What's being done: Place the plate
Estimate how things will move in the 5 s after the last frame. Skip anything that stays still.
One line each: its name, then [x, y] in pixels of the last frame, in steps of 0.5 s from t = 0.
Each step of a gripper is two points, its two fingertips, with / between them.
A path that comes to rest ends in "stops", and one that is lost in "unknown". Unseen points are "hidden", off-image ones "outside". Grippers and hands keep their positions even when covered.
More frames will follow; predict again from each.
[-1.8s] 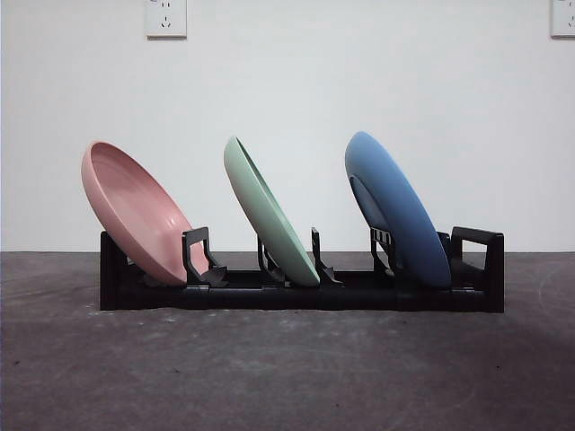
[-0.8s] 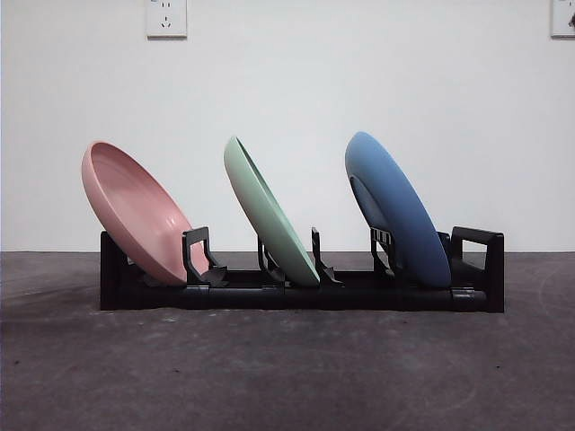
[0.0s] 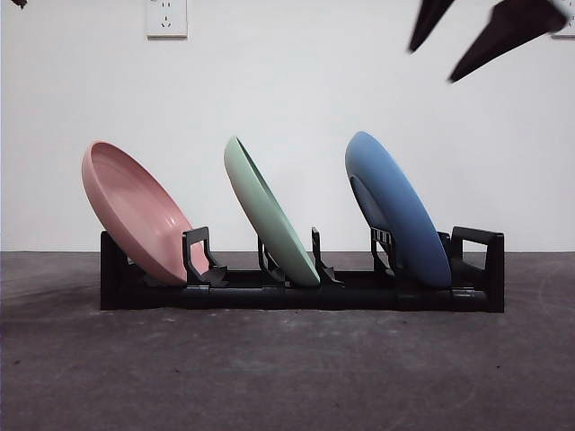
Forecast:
blue plate: [398, 210] [396, 208] [394, 189] [399, 59] [449, 18] [463, 122] [311, 252] [282, 322] [280, 341] stops
left gripper: [0, 47]/[22, 8] [0, 45]/[26, 6] [0, 45]/[26, 6] [0, 45]/[26, 6] [0, 45]/[26, 6] [0, 45]/[26, 6] [0, 45]/[26, 6] [0, 45]/[26, 6] [0, 45]/[26, 6] [7, 50]/[43, 12] [46, 74]/[92, 52]
right gripper: [411, 51]/[450, 81] [363, 111]/[389, 124] [349, 129]/[361, 126] [350, 3]/[362, 0] outside [445, 80]/[457, 69] [275, 272]/[288, 257] [272, 365]/[290, 341] [252, 294]/[276, 270] [350, 130]/[382, 127] [462, 70]/[497, 80]

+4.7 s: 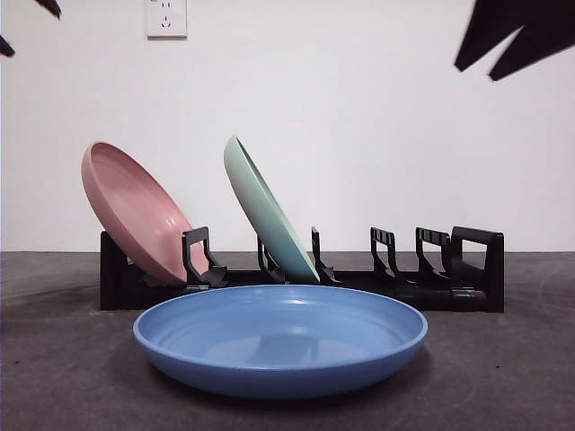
pink plate: [144, 214] [144, 214] [144, 214] [144, 214] [122, 167] [85, 106] [87, 33] [77, 57] [58, 139] [52, 161] [123, 236]
left gripper: [13, 55]/[59, 17] [75, 91]/[121, 82] [82, 147]/[127, 149] [92, 151]/[106, 155] [66, 108]/[77, 114] [25, 45]/[38, 52] outside outside outside outside outside
right gripper: [459, 69]/[493, 79] [465, 70]/[501, 81] [465, 70]/[501, 81] [468, 73]/[503, 84] [469, 74]/[504, 85] stops

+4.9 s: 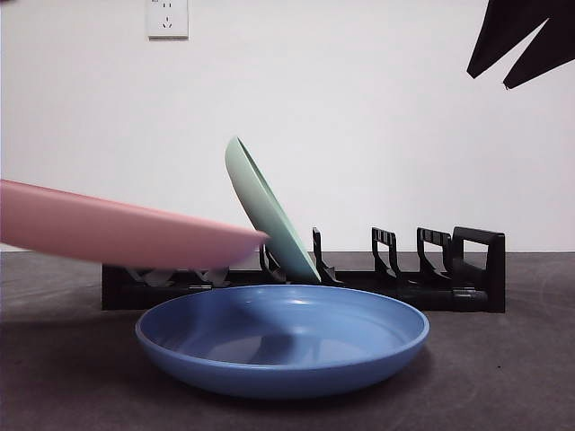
pink plate: [103, 225] [201, 278] [268, 316] [278, 323] stops
green plate: [270, 212] [270, 212] [270, 212] [270, 212] [270, 212] [270, 212] [270, 212] [260, 182] [271, 85] [325, 42] [391, 61]
left gripper: outside outside [108, 297]/[148, 289] [78, 221]/[156, 195] outside outside outside outside outside outside outside
right gripper: [471, 77]/[506, 88] [471, 77]/[506, 88] [471, 76]/[507, 88] [471, 76]/[507, 88] [423, 65]/[459, 87] [300, 69]/[336, 98] [227, 118]/[258, 133] [214, 118]/[232, 116] outside outside [431, 53]/[440, 43]

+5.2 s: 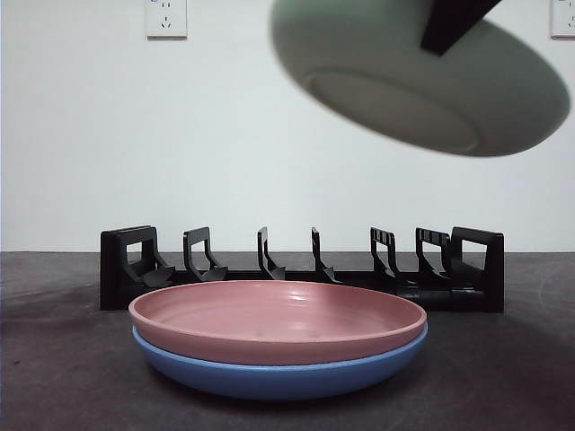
green plate: [420, 70] [320, 248] [263, 293] [275, 303] [279, 307] stops
right gripper: [431, 53]/[440, 43] [366, 265]/[371, 246] [279, 247]/[292, 230] [243, 150]/[265, 136] [401, 105]/[432, 99] [535, 100]/[562, 99] [549, 94]/[573, 96] [542, 83]/[573, 86] [541, 79]/[573, 83] [539, 74]/[573, 78] [560, 59]/[573, 65]

